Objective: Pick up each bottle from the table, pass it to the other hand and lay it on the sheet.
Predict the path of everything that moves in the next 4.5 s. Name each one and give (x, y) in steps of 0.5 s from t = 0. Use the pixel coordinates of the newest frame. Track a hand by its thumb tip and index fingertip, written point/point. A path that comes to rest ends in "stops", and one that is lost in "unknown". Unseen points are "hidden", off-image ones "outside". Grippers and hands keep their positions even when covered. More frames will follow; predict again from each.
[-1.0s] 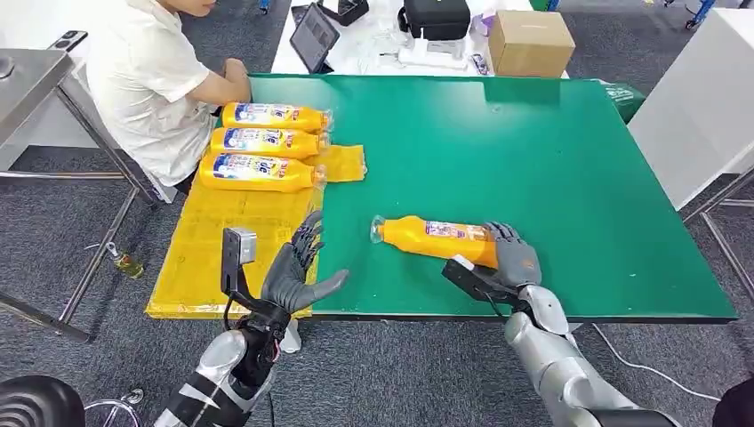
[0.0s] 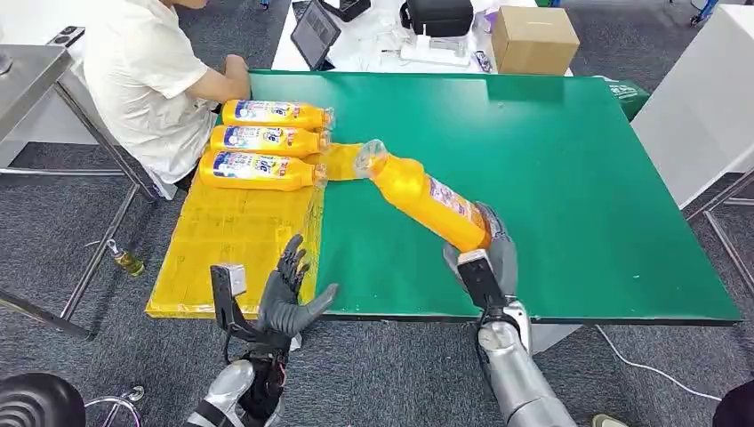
orange juice bottle: (426, 201) (372, 210) (309, 234) (297, 238) (296, 239) (292, 240) (286, 242) (281, 242) (273, 229) (276, 240)
left robot hand: (336, 287)/(298, 236) (341, 281)/(294, 227) (346, 276)/(297, 219) (339, 264)/(299, 207) (336, 261)/(298, 203) (326, 260)/(296, 209) (315, 260)/(292, 218) (307, 264)/(278, 222) (277, 252)/(265, 208) (274, 259)/(279, 218)
right robot hand: (448, 248)/(477, 205) (399, 257)/(426, 209) (348, 283)/(366, 225) (336, 289)/(354, 231) (333, 289)/(351, 232) (326, 298)/(353, 232) (328, 304)/(361, 233) (376, 291)/(398, 236) (442, 280)/(470, 225) (451, 274)/(476, 218)

